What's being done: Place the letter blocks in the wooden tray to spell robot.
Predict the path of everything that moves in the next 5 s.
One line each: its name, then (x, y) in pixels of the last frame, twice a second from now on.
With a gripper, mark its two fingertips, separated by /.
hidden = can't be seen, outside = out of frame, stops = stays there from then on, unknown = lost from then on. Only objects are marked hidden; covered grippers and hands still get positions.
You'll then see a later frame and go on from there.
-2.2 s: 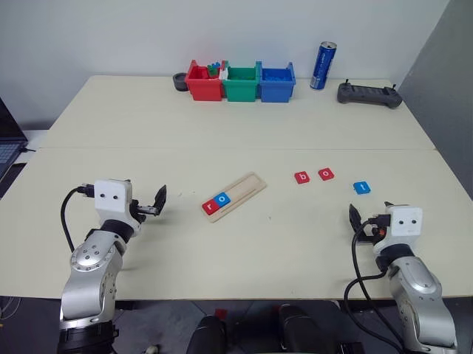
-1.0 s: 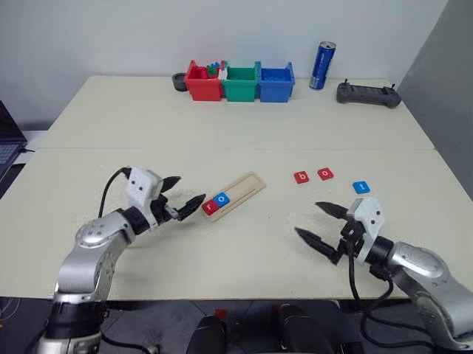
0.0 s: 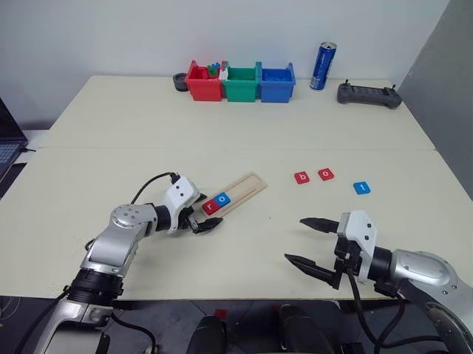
wooden tray: (234, 197) (235, 195) (246, 225) (254, 234) stops
red letter r block: (211, 206) (211, 204) (218, 225) (225, 231) stops
blue letter o block: (222, 199) (223, 197) (232, 223) (240, 231) stops
left gripper: (223, 219)/(208, 196) (223, 215)/(209, 194) (224, 241)/(222, 214) (228, 246)/(228, 217) (227, 241)/(226, 211) (225, 236)/(225, 204) (223, 225)/(214, 195) (226, 215)/(213, 187) (231, 213)/(217, 185) (235, 213)/(222, 183) (222, 234)/(216, 200)
right gripper: (284, 254)/(299, 221) (284, 246)/(300, 213) (299, 268)/(313, 231) (306, 268)/(321, 232) (312, 259)/(329, 226) (319, 250)/(337, 220) (341, 217)/(368, 201) (349, 208)/(378, 193) (349, 205)/(379, 193) (325, 203)/(353, 188) (296, 190)/(321, 177)

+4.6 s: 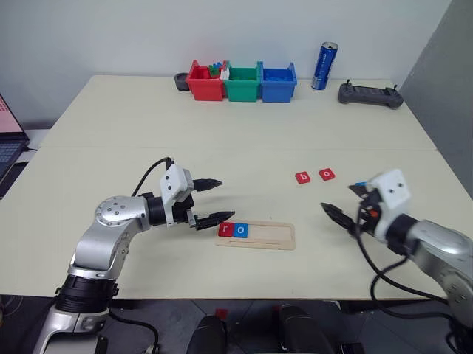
red letter b block: (302, 178) (302, 177) (300, 177) (311, 206) (318, 226) (317, 229) (316, 229) (313, 230) (297, 231) (277, 231) (257, 232)
left gripper: (236, 212)/(222, 183) (219, 239)/(214, 204) (213, 247)/(210, 212) (209, 257)/(207, 219) (207, 264)/(206, 225) (208, 262)/(208, 224) (208, 262)/(207, 225) (207, 265)/(206, 226) stops
right gripper: (321, 203)/(348, 187) (290, 187)/(314, 174) (292, 182)/(305, 170) (304, 211)/(317, 200) (311, 226)/(327, 217) (309, 218)/(333, 206) (311, 243)/(321, 216) (309, 238)/(314, 222) (293, 239)/(297, 223) (273, 240)/(277, 224) (253, 240)/(258, 224)

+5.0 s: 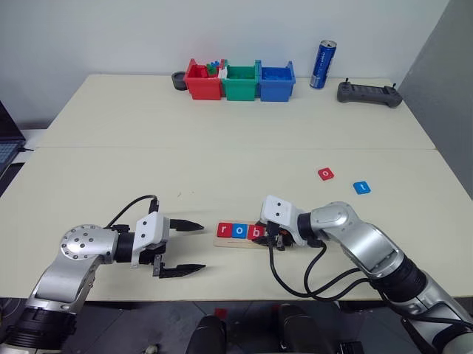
red letter o block: (325, 173) (325, 173) (325, 173) (325, 173) (325, 173) (325, 173) (324, 173) (324, 174) (322, 189) (316, 218) (313, 229)
left gripper: (206, 265)/(205, 228) (208, 262)/(206, 225) (210, 259)/(209, 223) (210, 261)/(208, 224) (210, 260)/(209, 223) (211, 257)/(208, 220) (208, 254)/(205, 218) (209, 254)/(206, 218) (211, 254)/(208, 217) stops
right gripper: (252, 240)/(256, 224) (252, 244)/(257, 219) (260, 238)/(261, 233) (255, 243)/(257, 239) (258, 231)/(262, 223) (284, 202)/(296, 185) (307, 185)/(329, 169) (312, 178)/(328, 165) (313, 190)/(327, 181) (305, 218)/(322, 209) (299, 229)/(319, 212)

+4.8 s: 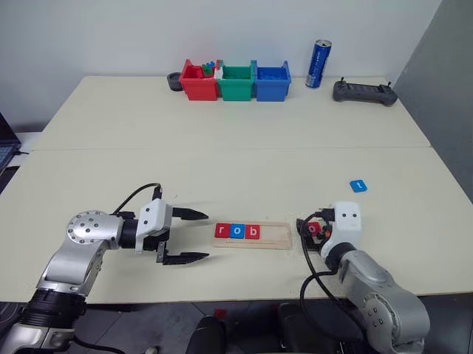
red letter o block: (313, 229) (313, 229) (310, 231) (288, 228) (274, 228) (272, 233) (271, 236) (271, 235) (269, 233) (268, 232) (266, 232)
left gripper: (210, 254)/(209, 217) (215, 253)/(213, 216) (217, 251)/(214, 215) (218, 249)/(215, 213) (217, 252)/(214, 215) (216, 253)/(212, 216) (216, 254)/(213, 217) (216, 256)/(213, 219) (215, 255)/(212, 218) (217, 253)/(214, 216) (222, 250)/(218, 213)
right gripper: (298, 221)/(322, 212) (301, 239)/(316, 211) (304, 240)/(310, 221) (286, 237)/(289, 221) (271, 236)/(274, 220) (269, 244)/(271, 223) (266, 247)/(268, 224) (266, 245)/(268, 231) (268, 242)/(270, 237) (271, 237)/(273, 233) (273, 232)/(274, 229)

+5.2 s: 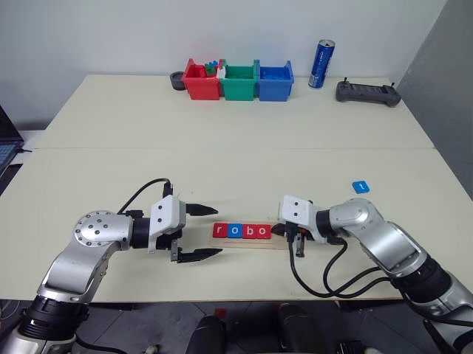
blue letter t block: (361, 187) (361, 187) (343, 201) (325, 214) (311, 226) (311, 228) (310, 228) (300, 229) (283, 233) stops
right gripper: (271, 231)/(272, 228) (329, 186)/(353, 176) (320, 202)/(340, 191) (311, 217)/(327, 207) (299, 225)/(319, 215) (299, 214)/(324, 200) (305, 241)/(312, 215) (299, 238)/(302, 222) (282, 242)/(284, 224) (281, 240)/(282, 223) (278, 243)/(280, 221)

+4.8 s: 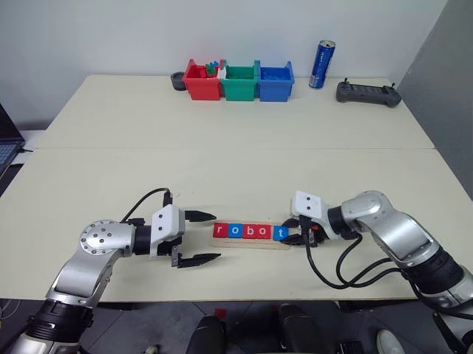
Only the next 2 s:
right gripper: (280, 241)/(282, 225) (274, 246)/(277, 215) (287, 249)/(287, 240) (279, 243)/(282, 238) (276, 235)/(278, 231)

